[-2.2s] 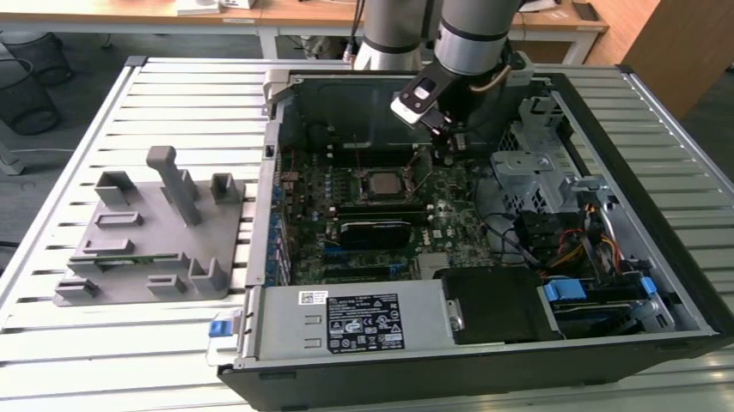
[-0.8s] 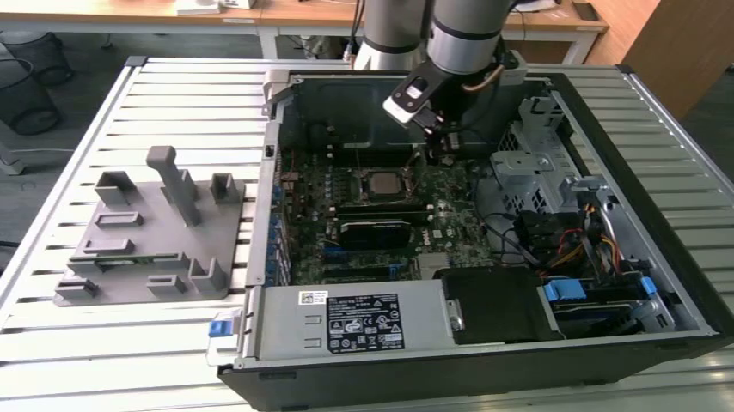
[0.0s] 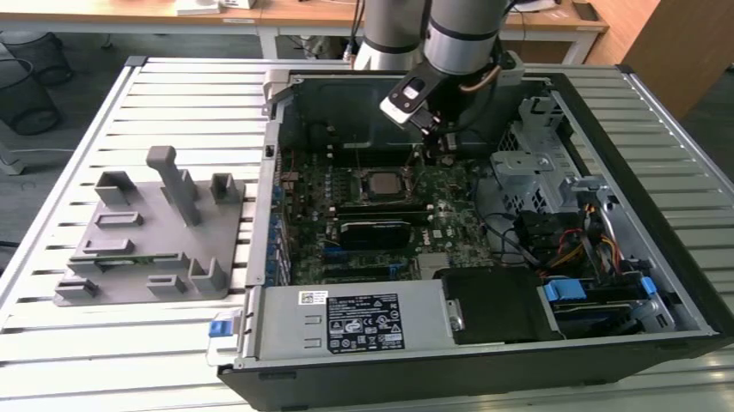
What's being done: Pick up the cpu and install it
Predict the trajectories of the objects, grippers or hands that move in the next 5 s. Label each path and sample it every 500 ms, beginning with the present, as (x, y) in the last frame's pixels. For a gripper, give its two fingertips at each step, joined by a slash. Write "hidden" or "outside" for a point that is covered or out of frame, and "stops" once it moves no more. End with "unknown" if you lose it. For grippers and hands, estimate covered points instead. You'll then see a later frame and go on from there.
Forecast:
metal CPU socket retention frame: (413, 169) (412, 169) (411, 169) (408, 169) (401, 172) (387, 182) stops
gripper: (427, 170)/(427, 169) (425, 170)/(425, 170) (423, 171)/(423, 171) (420, 172)/(420, 171) (417, 172)/(417, 172) (414, 173)/(414, 172) (410, 173)/(410, 173) (404, 174)/(404, 174) (397, 175)/(397, 175) (391, 175)/(391, 175) (387, 176)/(387, 176)

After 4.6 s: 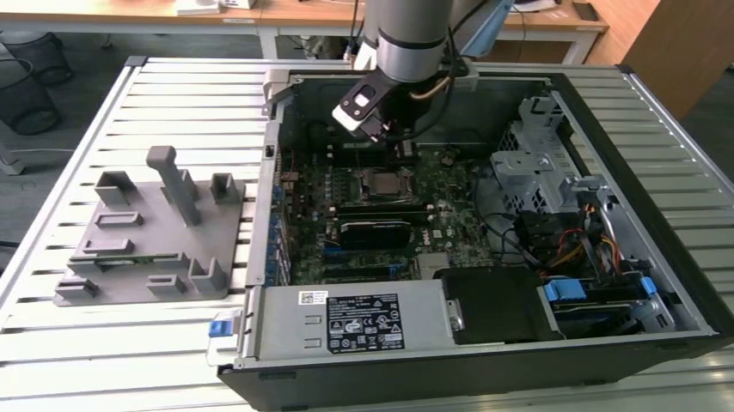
gripper: (390, 175)/(390, 175) (386, 176)/(385, 176) (379, 178)/(379, 177) (374, 179)/(374, 179) (371, 181)/(371, 181) (370, 183)/(370, 183) (370, 185)/(370, 184) stops

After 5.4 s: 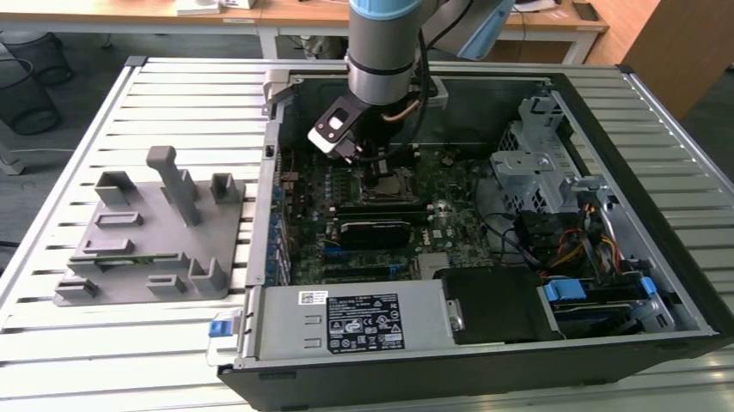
gripper: (370, 190)/(370, 190) (370, 189)/(370, 189) (370, 187)/(370, 187) (370, 184)/(370, 184) (371, 184)/(371, 183) (377, 183)/(377, 183) (380, 183)/(380, 183) stops

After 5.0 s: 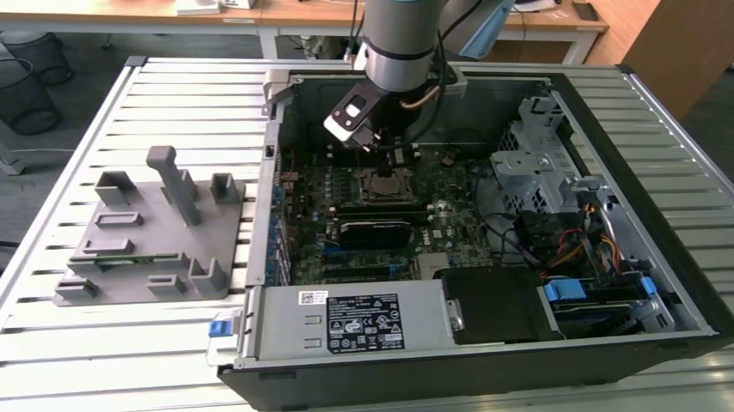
gripper: (383, 182)/(383, 181) (383, 181)/(383, 180) (383, 180)/(383, 180) (384, 179)/(384, 179) (384, 175)/(384, 175) (385, 171)/(384, 171) (385, 167)/(385, 166) (386, 162)/(386, 162) (386, 157)/(386, 157) stops

